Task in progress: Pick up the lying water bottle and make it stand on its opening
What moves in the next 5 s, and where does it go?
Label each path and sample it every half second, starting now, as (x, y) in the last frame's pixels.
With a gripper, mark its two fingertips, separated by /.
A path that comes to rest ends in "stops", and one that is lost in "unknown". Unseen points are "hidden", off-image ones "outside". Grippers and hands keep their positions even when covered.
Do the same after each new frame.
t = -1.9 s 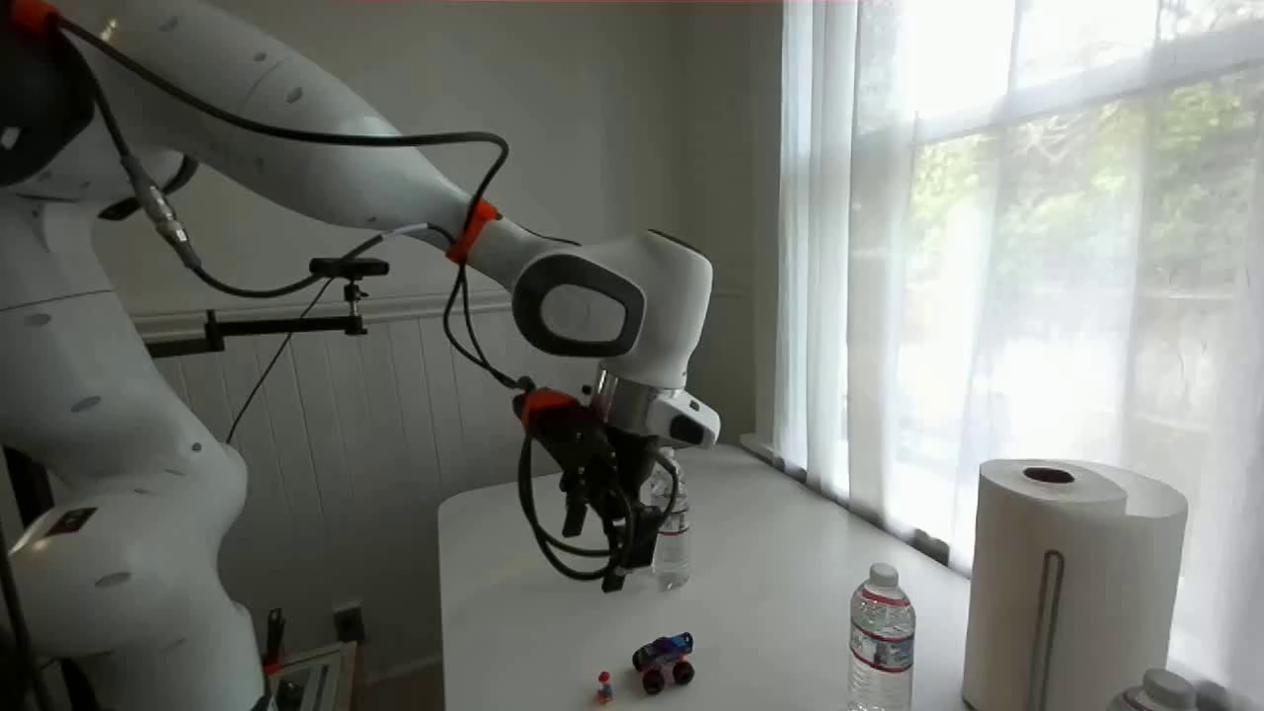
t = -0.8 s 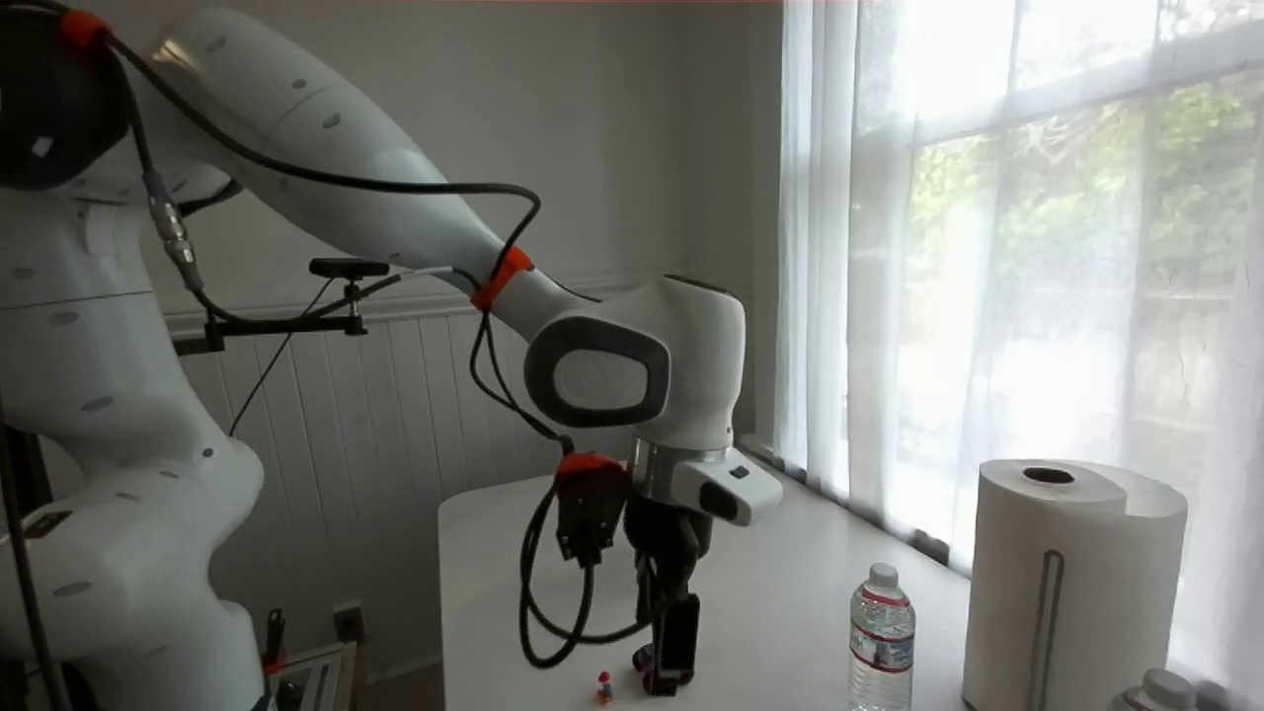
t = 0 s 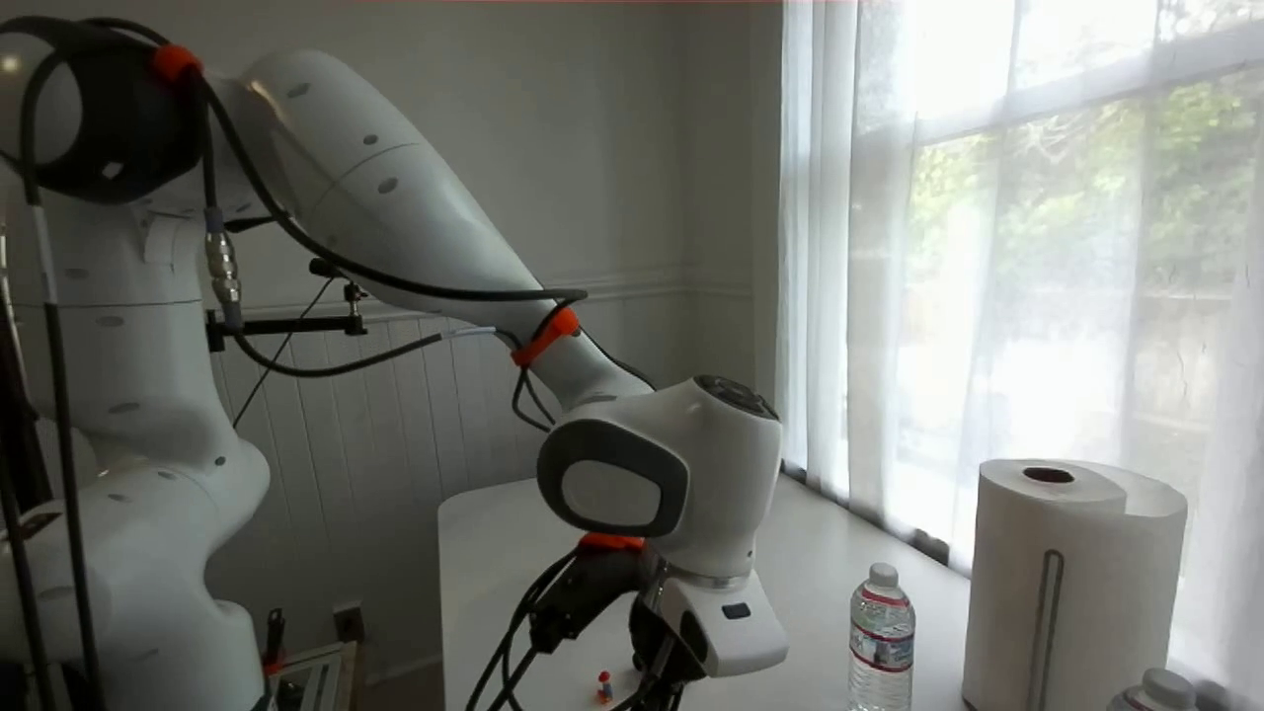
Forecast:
gripper: outside outside outside outside outside outside outside outside outside/(671, 709) outside/(657, 689) outside/(656, 673)

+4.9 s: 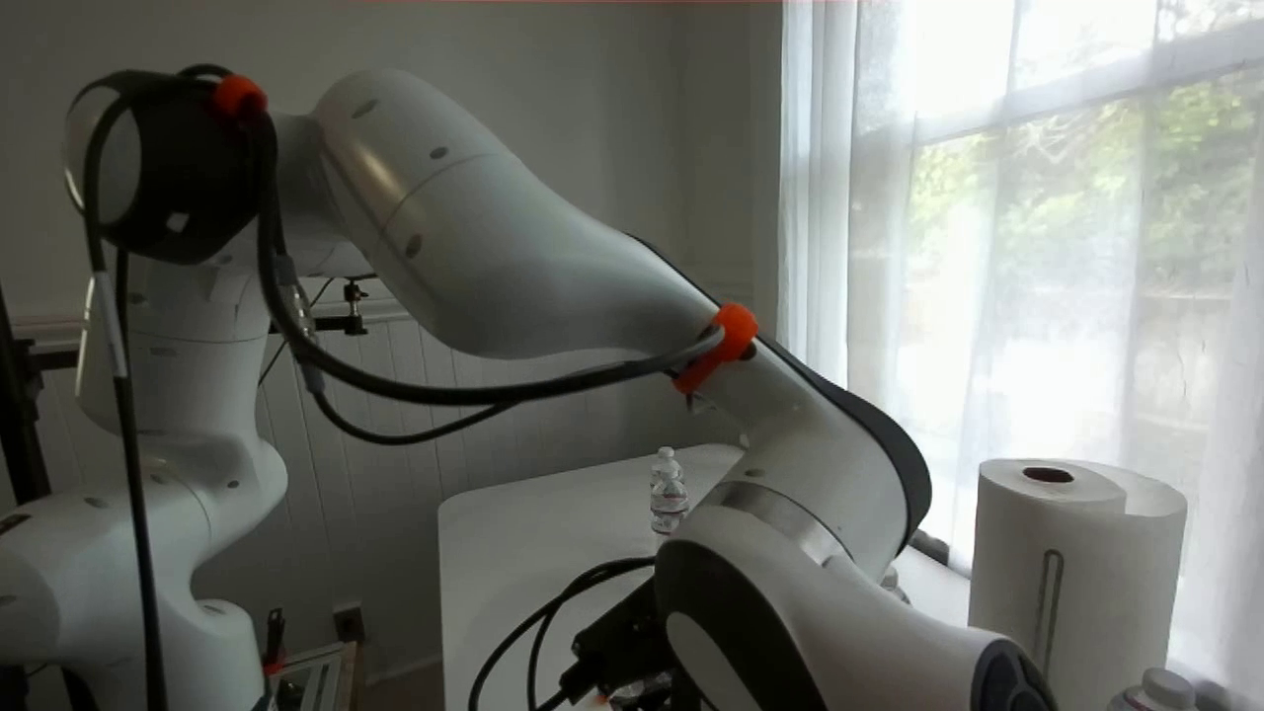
clear plastic water bottle: (640, 703) (644, 683) (648, 679) (654, 675) (660, 671) (666, 679) (669, 686) (671, 692) (673, 698) stops
gripper: outside/(657, 675) (609, 701)/(655, 664) (612, 693)/(659, 661) (617, 690)/(665, 660) (619, 694)/(669, 664) (624, 697)/(674, 669) (630, 704)/(680, 677) (631, 707)/(683, 680) (633, 709)/(685, 682) outside/(691, 686) outside/(701, 693)

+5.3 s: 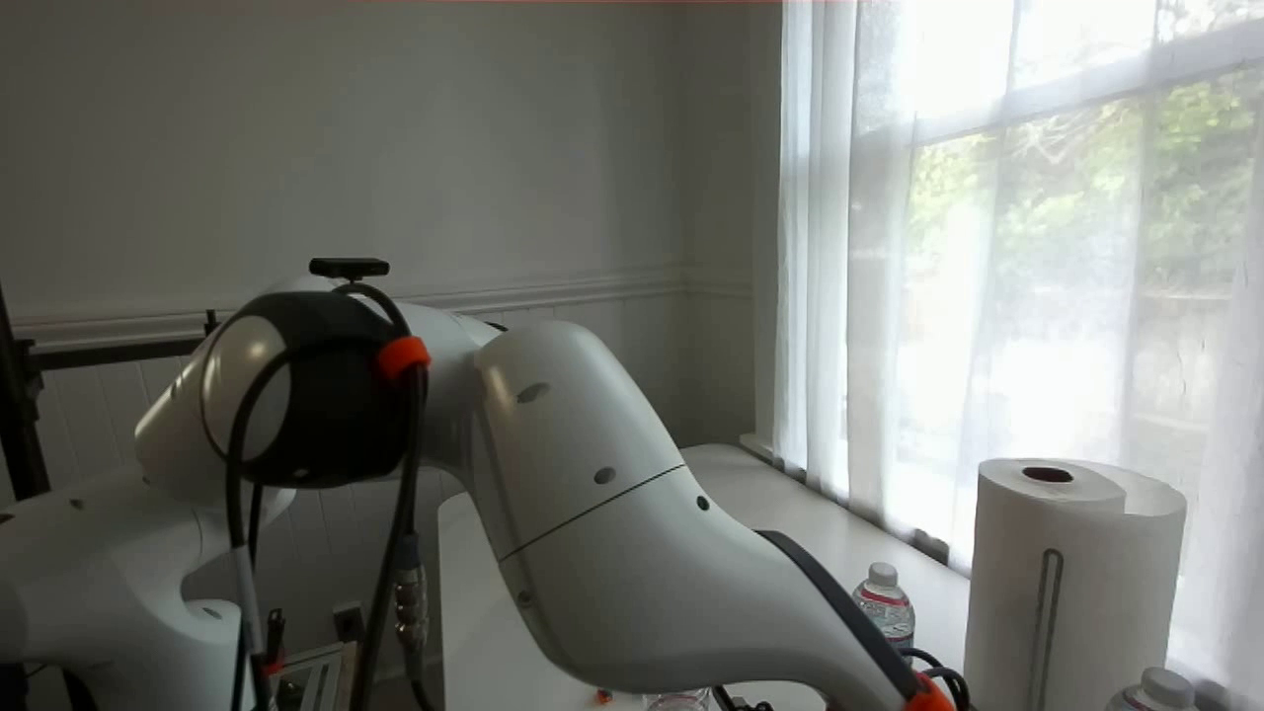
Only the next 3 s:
gripper: outside/(702, 694) outside/(710, 699) outside outside outside/(757, 660) (693, 670)/(731, 591) (705, 639)/(728, 560)

